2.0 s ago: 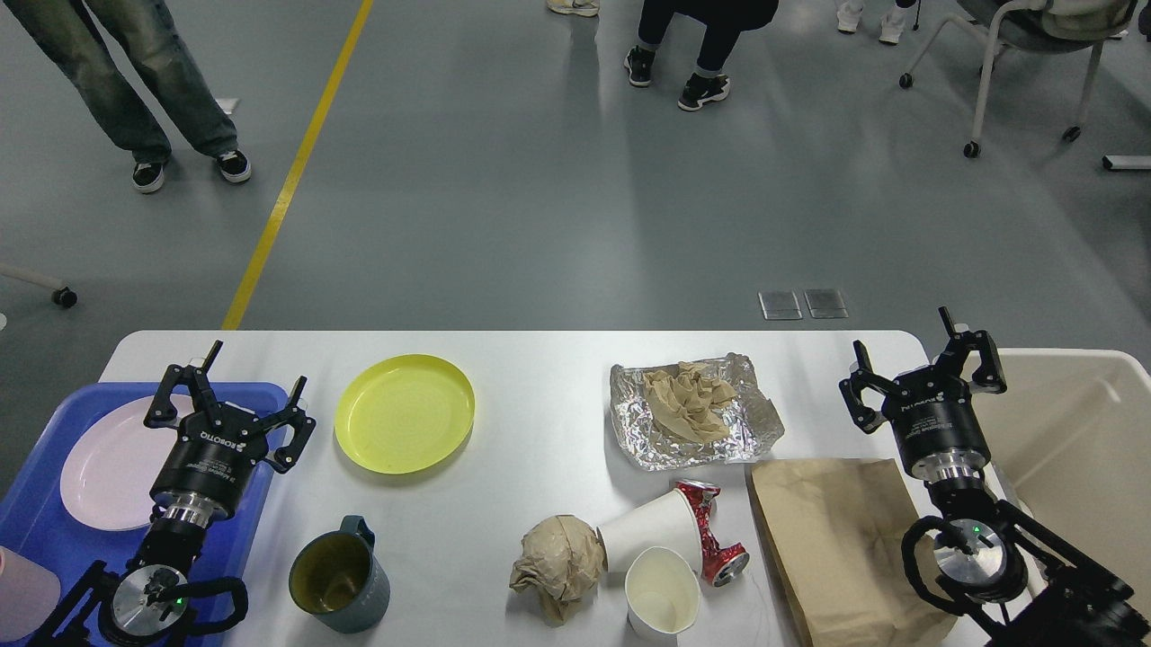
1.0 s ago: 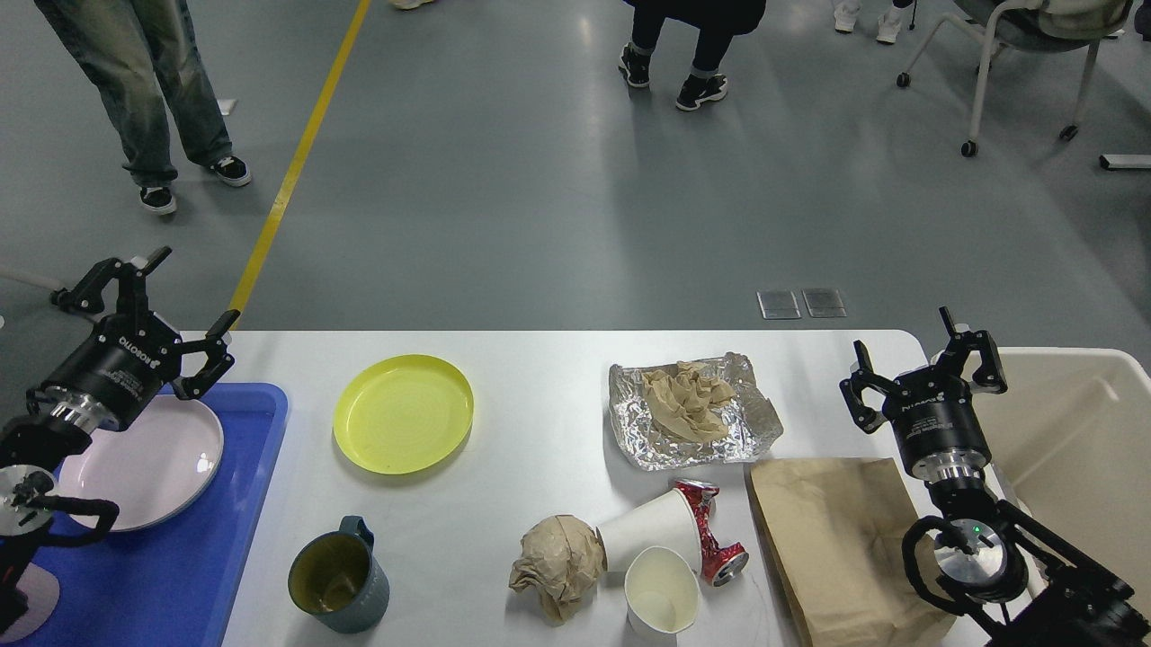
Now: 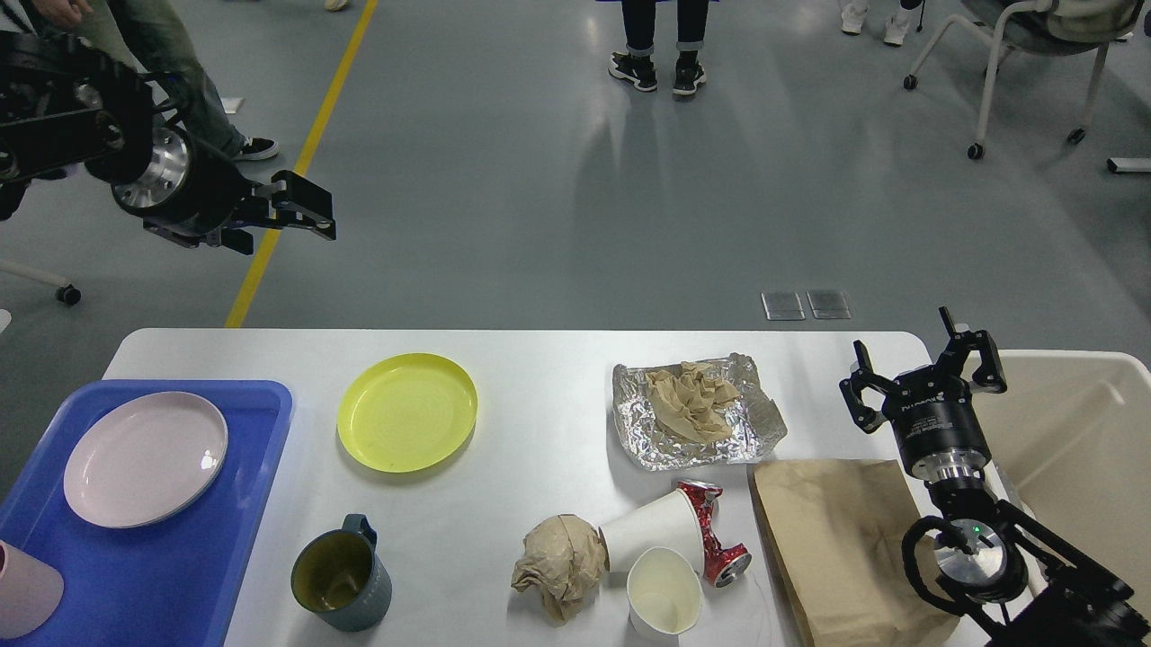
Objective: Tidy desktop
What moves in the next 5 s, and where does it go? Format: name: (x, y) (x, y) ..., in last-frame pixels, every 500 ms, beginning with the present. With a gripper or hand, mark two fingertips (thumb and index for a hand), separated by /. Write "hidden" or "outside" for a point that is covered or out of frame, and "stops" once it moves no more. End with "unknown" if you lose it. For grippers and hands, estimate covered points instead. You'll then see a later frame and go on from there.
dark teal mug: (340, 577) (340, 577) (340, 577) (340, 577) (340, 577) (340, 577) (340, 577) (343, 575) (333, 571) (285, 505) (301, 436)
bystander's hand: (88, 13)/(76, 23) outside outside (227, 4)/(214, 11) (220, 17)/(208, 27) (216, 22)/(201, 32) outside outside outside outside outside
robot's left gripper: (324, 222)/(250, 237) (426, 327)/(330, 317) (376, 332)/(270, 335) (380, 361)/(279, 369) (339, 495)/(249, 502) (322, 579)/(244, 587) (320, 583)/(274, 590) (316, 585)/(309, 586) (301, 591)/(301, 591) (240, 522)/(240, 522) (267, 438)/(267, 438)

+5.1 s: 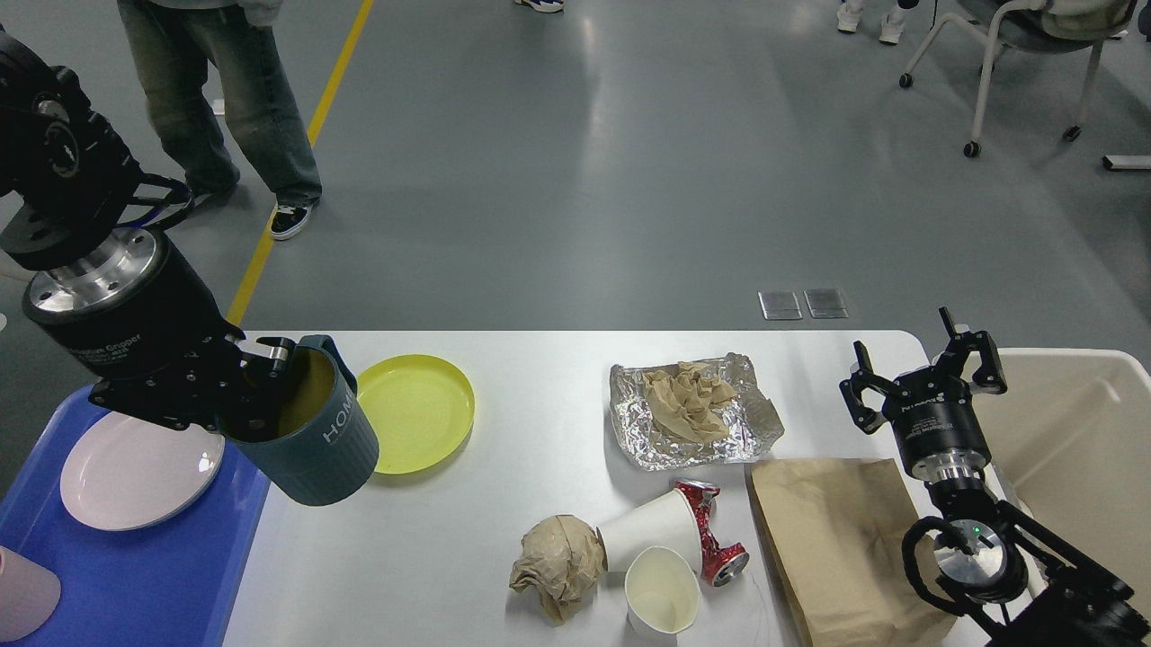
dark teal mug: (308, 422) (185, 432) (123, 518) (128, 569) (141, 578) (153, 575) stops
bystander's hand: outside outside (30, 25)/(13, 32) (53, 18)/(36, 27) (70, 2)/(56, 9) (70, 2)/(56, 9) outside outside outside outside outside
robot's left gripper: (264, 435)/(264, 435) (129, 442)/(129, 442) (79, 536)/(77, 537) (87, 586)/(85, 587) (117, 589)/(70, 602) (163, 559)/(81, 589) (165, 564)/(82, 595) (157, 503)/(64, 535) (301, 324)/(203, 345) (351, 337)/(249, 365) (343, 378)/(247, 406)

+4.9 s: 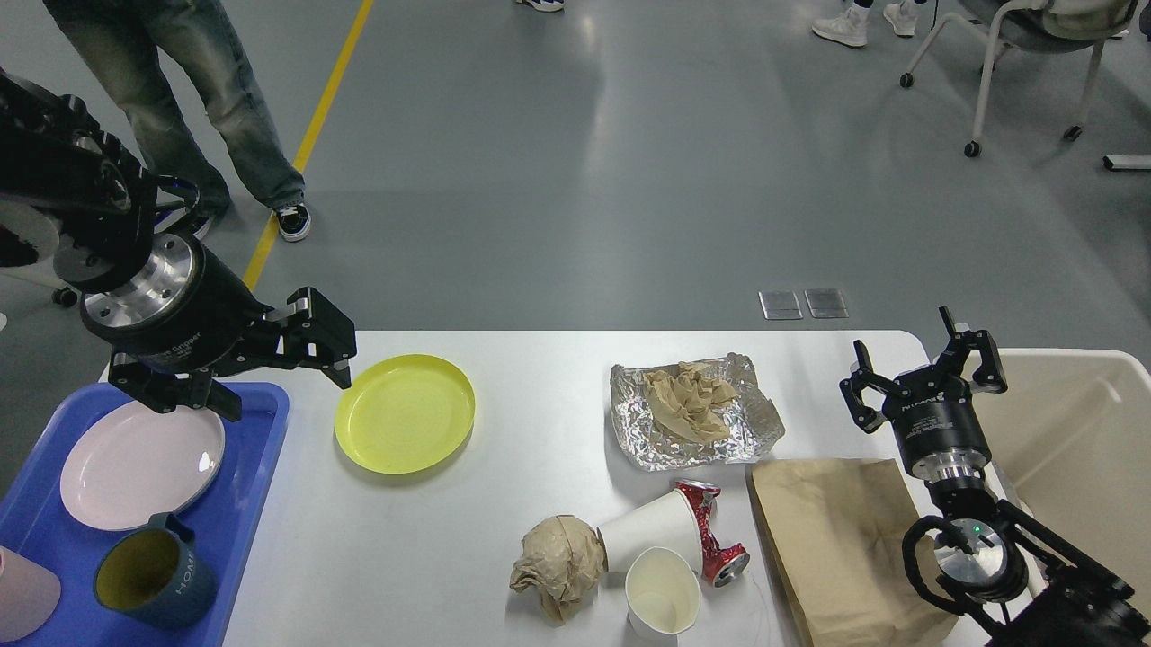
yellow plate: (405, 413) (405, 413) (405, 413) (405, 413) (405, 413) (408, 410) (419, 410) (412, 394) (416, 353) (357, 313) (177, 330)
robot's left gripper: (340, 374)/(241, 402) (330, 372)/(258, 418) (334, 432)/(290, 491) (361, 428)/(331, 483) (373, 447)/(359, 474) (368, 465)/(365, 472) (378, 466)/(378, 466) (365, 456)/(365, 456) (327, 382)/(327, 382) (296, 357)/(296, 357) (107, 368)/(107, 368)

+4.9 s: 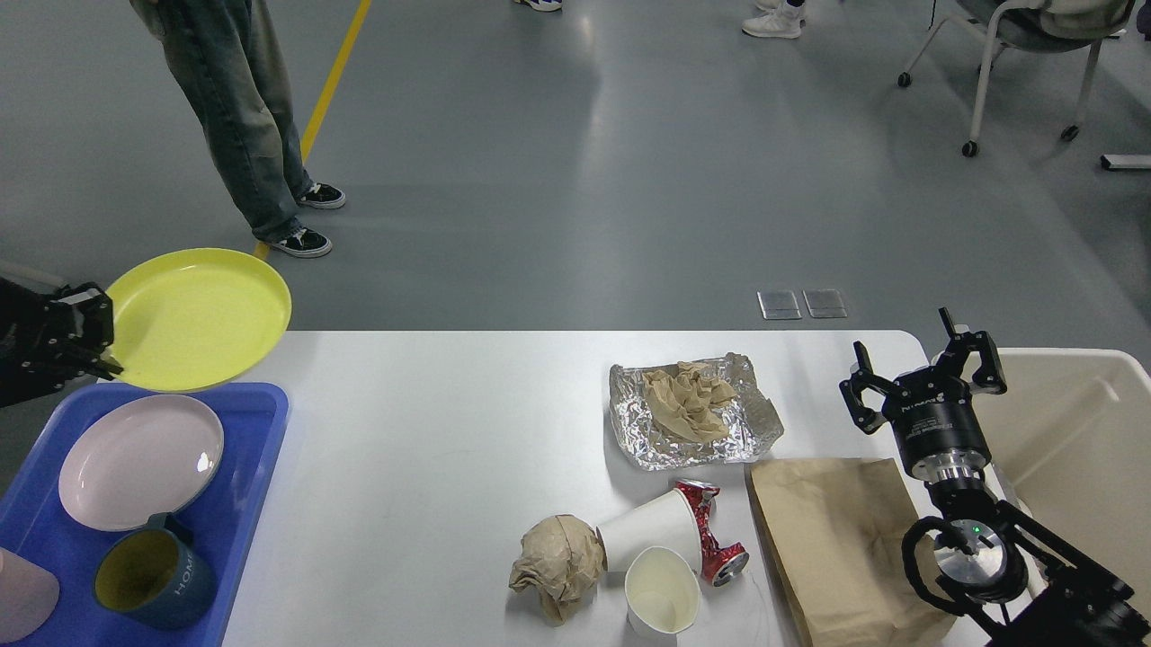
yellow plate: (192, 318) (103, 392) (107, 430) (121, 441) (138, 447) (152, 458) stops
bystander's hand: outside outside (178, 5)/(158, 16) outside outside (270, 29)/(259, 41) (264, 27)/(252, 38) (257, 24)/(244, 34) (250, 22)/(235, 31) stops
robot's left gripper: (136, 359)/(136, 359) (33, 438)/(33, 438) (26, 487)/(26, 487) (46, 494)/(46, 494) (66, 504)/(66, 504) (93, 472)/(39, 531) (96, 444)/(39, 507) (140, 320)/(91, 381) (237, 183)/(257, 259) (284, 231)/(352, 271) (244, 316)/(318, 347)

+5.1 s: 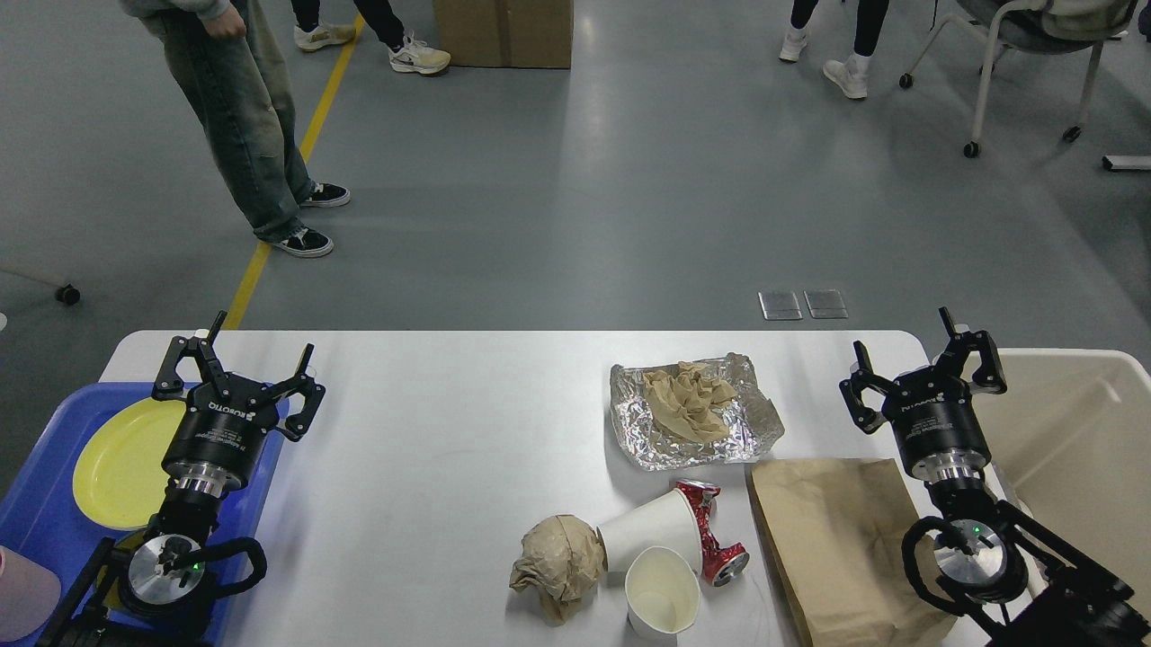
bystander's hand: (245, 29)/(230, 38) (241, 31)/(227, 40) (243, 32)/(228, 41) (242, 31)/(227, 40) (240, 33)/(226, 43) (237, 34)/(223, 43) (235, 32)/(221, 41) (222, 32)/(208, 41) (179, 25)/(167, 34) (138, 25)/(127, 34) (90, 42)/(76, 51)
robot's left gripper: (236, 315)/(312, 345) (218, 319)/(295, 348) (205, 318)/(286, 343) (235, 323)/(312, 350) (214, 325)/(294, 347) stops
robot's right gripper: (945, 306)/(867, 336) (944, 306)/(867, 336) (944, 306)/(867, 336) (944, 306)/(867, 337) (944, 306)/(867, 337) (945, 306)/(867, 336) (944, 306)/(867, 336) (949, 305)/(871, 335) (1029, 288)/(943, 317) (1005, 318)/(929, 354) (969, 329)/(900, 369)

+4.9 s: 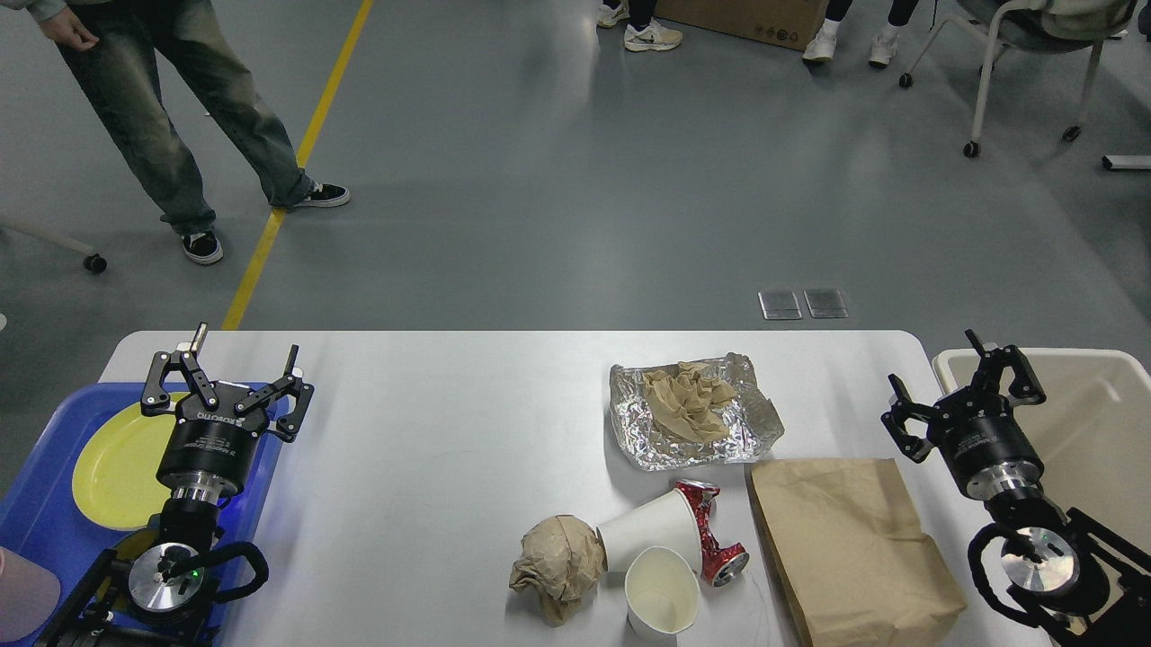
bystander's hand: (95, 40)/(81, 49) (64, 52)/(51, 62) (77, 37)/(63, 55) (90, 29)/(77, 45) (103, 22)/(90, 35) (119, 19)/(107, 30) (130, 16)/(117, 26) (120, 32)/(108, 42) (124, 40)/(111, 49) (152, 14)/(139, 22) outside
robot's right gripper: (978, 326)/(907, 365) (981, 306)/(906, 345) (931, 241)/(906, 309) (795, 264)/(850, 310) (874, 383)/(979, 391) (889, 421)/(997, 425) (885, 487)/(976, 488) (868, 536)/(944, 538) (848, 540)/(892, 541) (868, 562)/(868, 562) (878, 560)/(878, 560)

